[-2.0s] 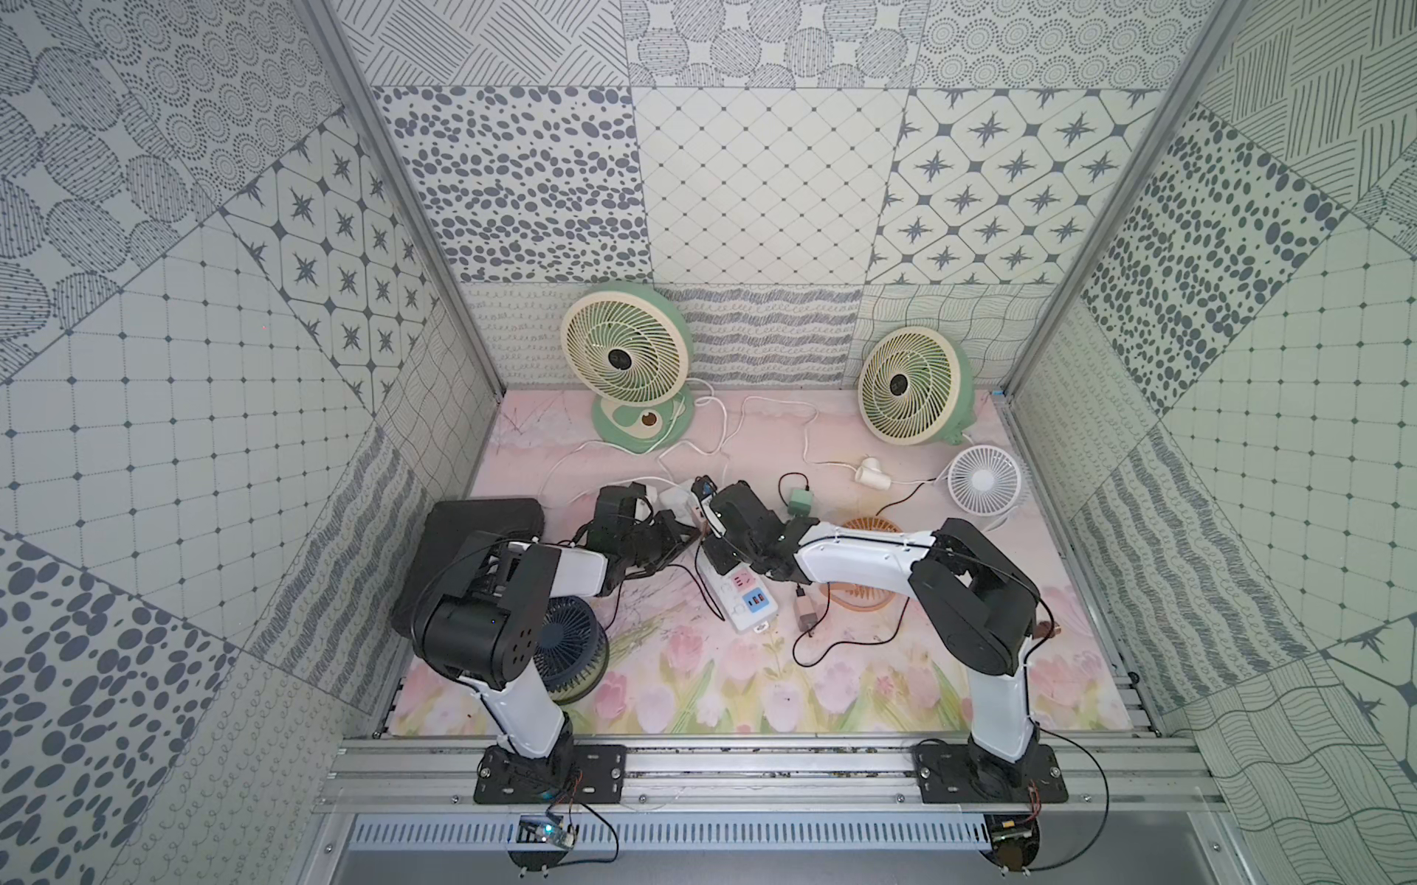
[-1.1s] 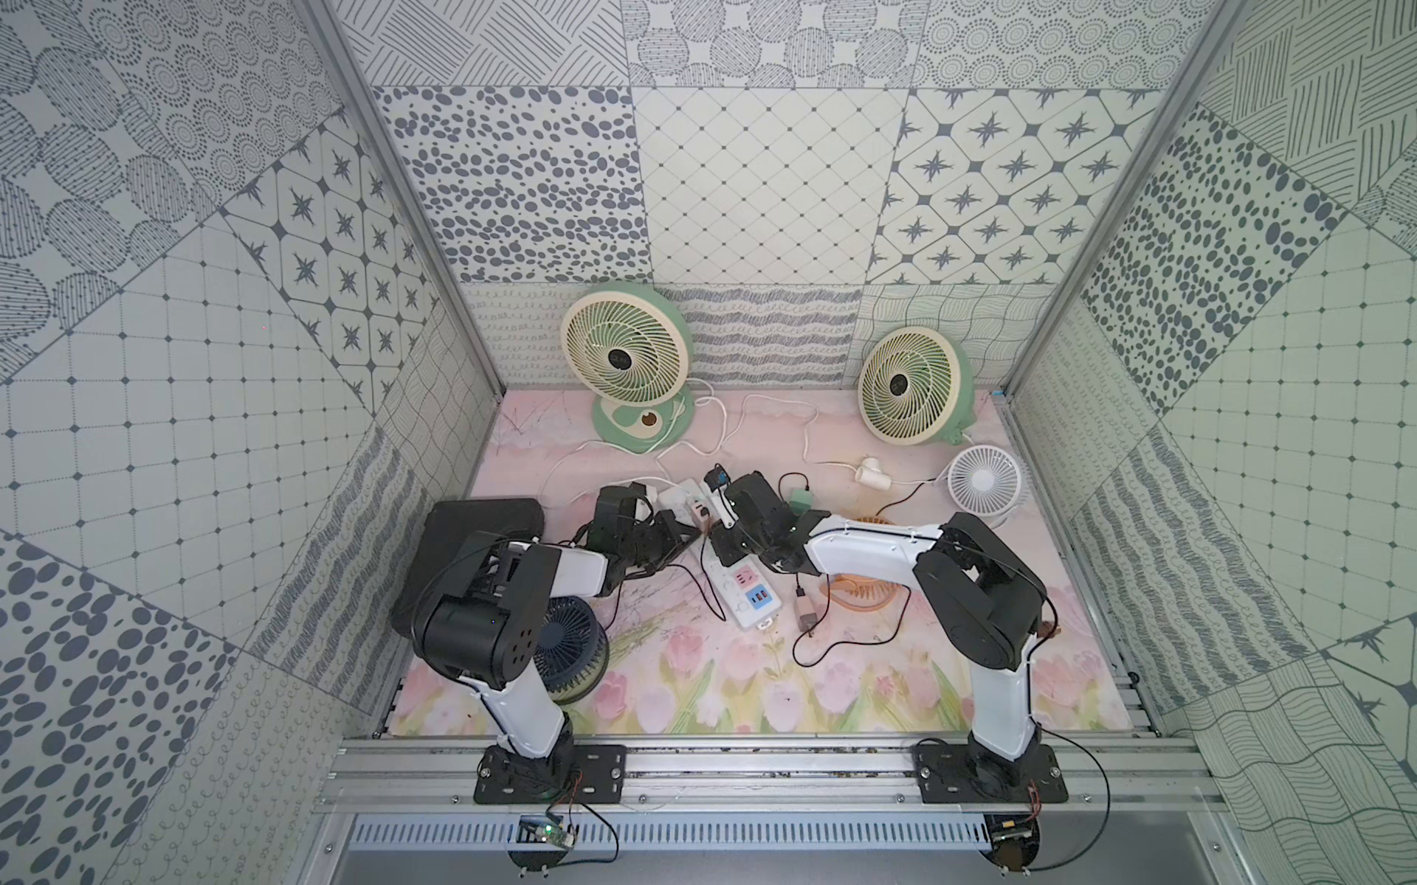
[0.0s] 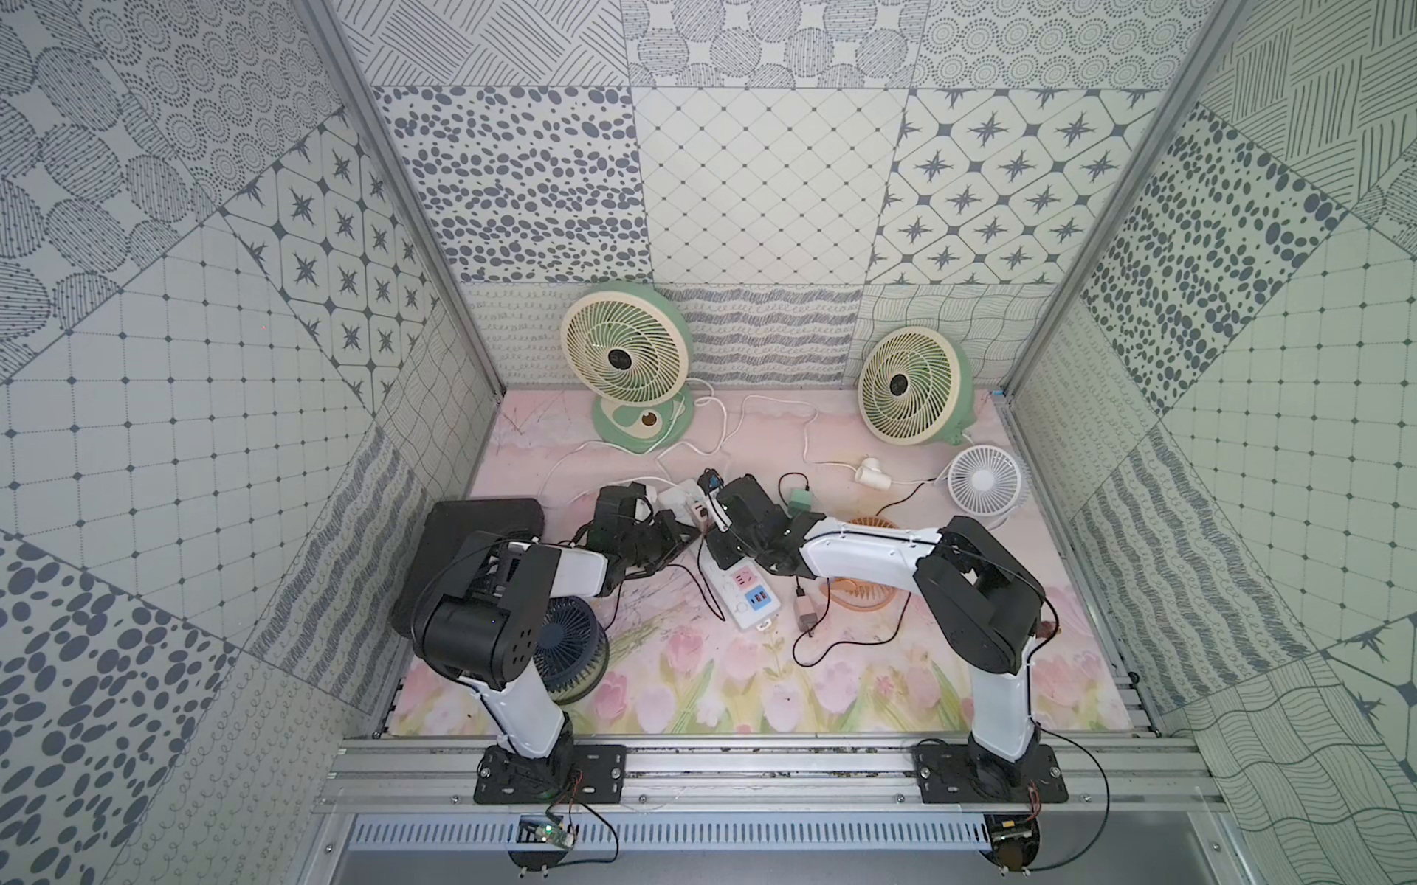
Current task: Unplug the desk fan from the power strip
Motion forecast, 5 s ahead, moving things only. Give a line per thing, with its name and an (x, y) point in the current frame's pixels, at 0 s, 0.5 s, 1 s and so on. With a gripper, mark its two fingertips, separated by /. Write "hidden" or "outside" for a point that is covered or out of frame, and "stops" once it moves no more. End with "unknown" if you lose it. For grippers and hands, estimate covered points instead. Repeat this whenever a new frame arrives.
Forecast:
right gripper: (706, 538)/(717, 527) (711, 535)/(722, 524) (709, 537)/(720, 526) (736, 519)/(749, 508) (752, 475)/(764, 466) (749, 466)/(760, 457) (750, 479)/(762, 468) (734, 504)/(748, 493) (708, 524)/(723, 511) (693, 529)/(711, 516) (695, 527)/(711, 516)

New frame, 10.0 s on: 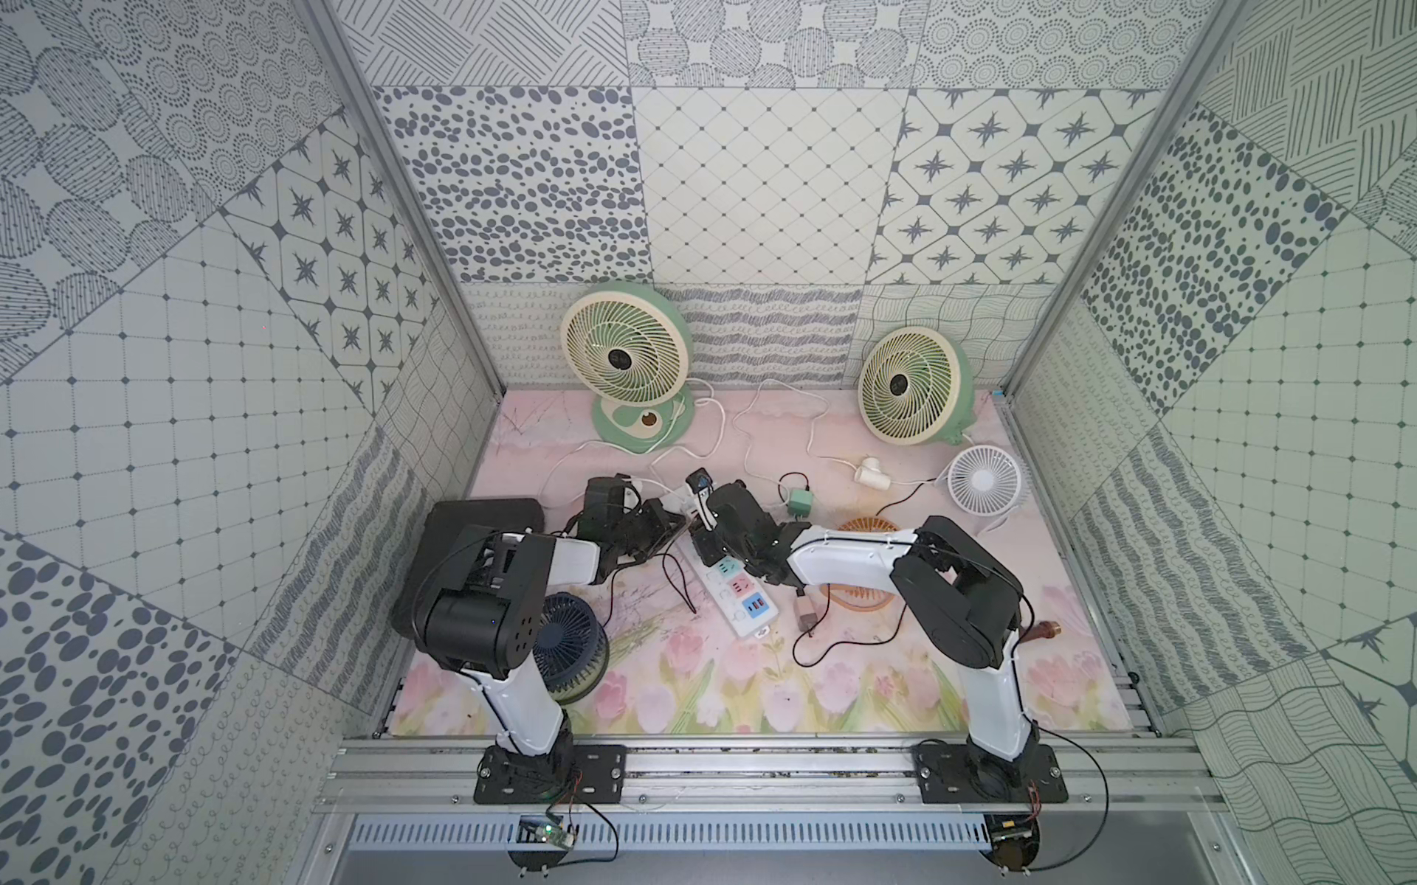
pink plug with black cord: (693, 524) (693, 524) (693, 524) (695, 521) (695, 514) (679, 547) (663, 583) (649, 597) stops
left gripper: (684, 520)/(660, 502) (684, 520)/(660, 502) (684, 520)/(660, 502) (683, 521)/(659, 503) (676, 526)/(654, 506) (659, 527)/(637, 508) stops
right gripper: (689, 531)/(704, 520) (689, 531)/(704, 520) (689, 531)/(705, 519) (691, 527)/(706, 516) (691, 521)/(706, 510) (674, 556)/(689, 540) (655, 592)/(667, 575) (658, 582)/(670, 563) (664, 538)/(680, 522) (657, 520)/(672, 507) (656, 515)/(669, 502)

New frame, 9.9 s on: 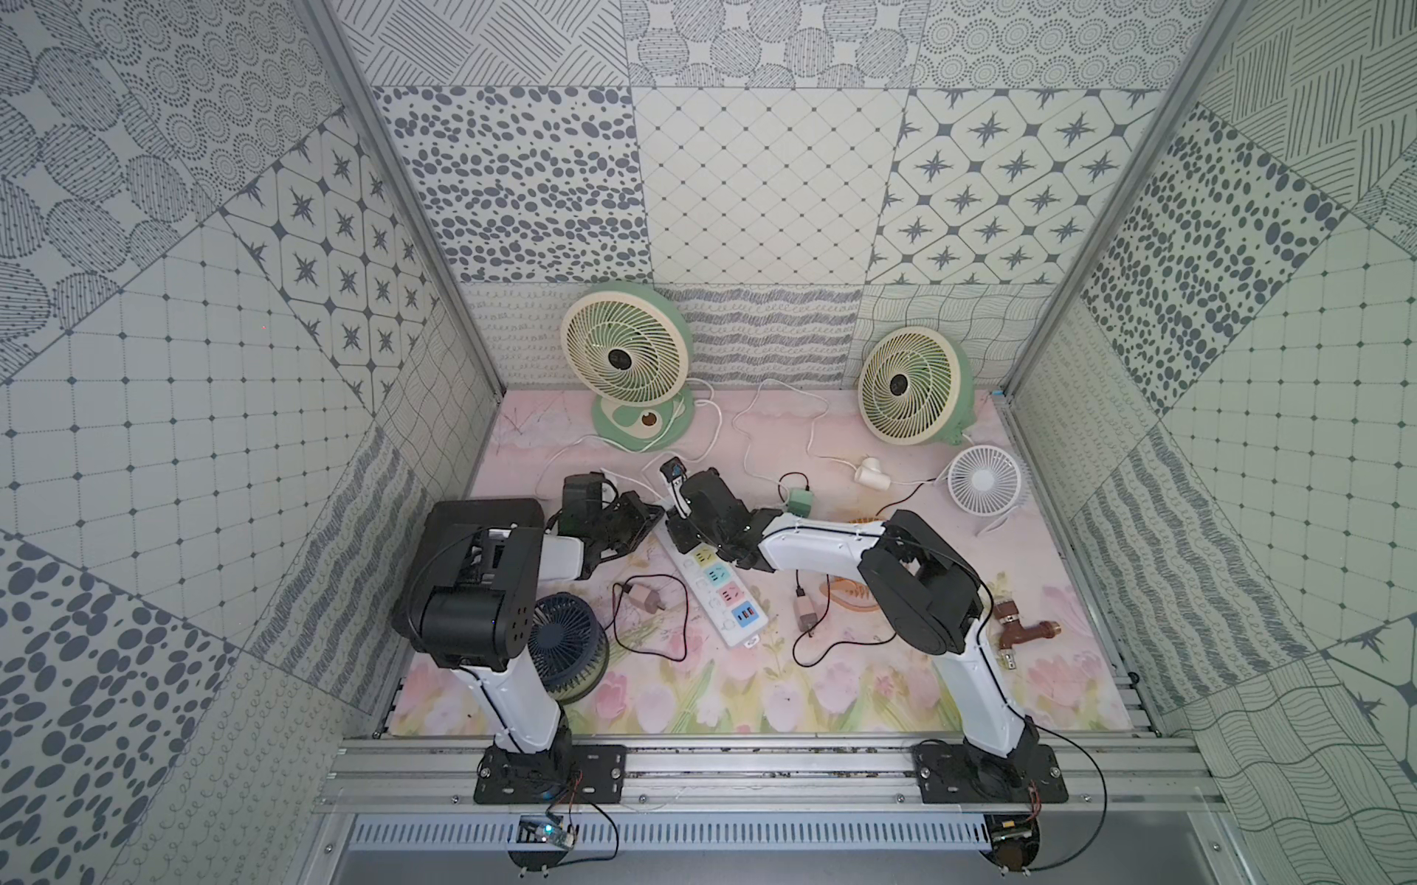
white plug with white cord: (669, 516) (669, 518) (669, 518) (666, 520) (669, 517) (671, 516) (669, 517) (670, 516) (671, 514) (686, 494) (695, 478)
right gripper: (666, 522)/(677, 511) (664, 524)/(677, 513) (666, 524)/(677, 513) (662, 527)/(675, 516) (666, 522)/(680, 511) (669, 520)/(682, 509) (667, 524)/(678, 513) (670, 521)/(681, 510) (671, 520)/(682, 507) (684, 499)/(697, 488) (692, 482)/(706, 471)

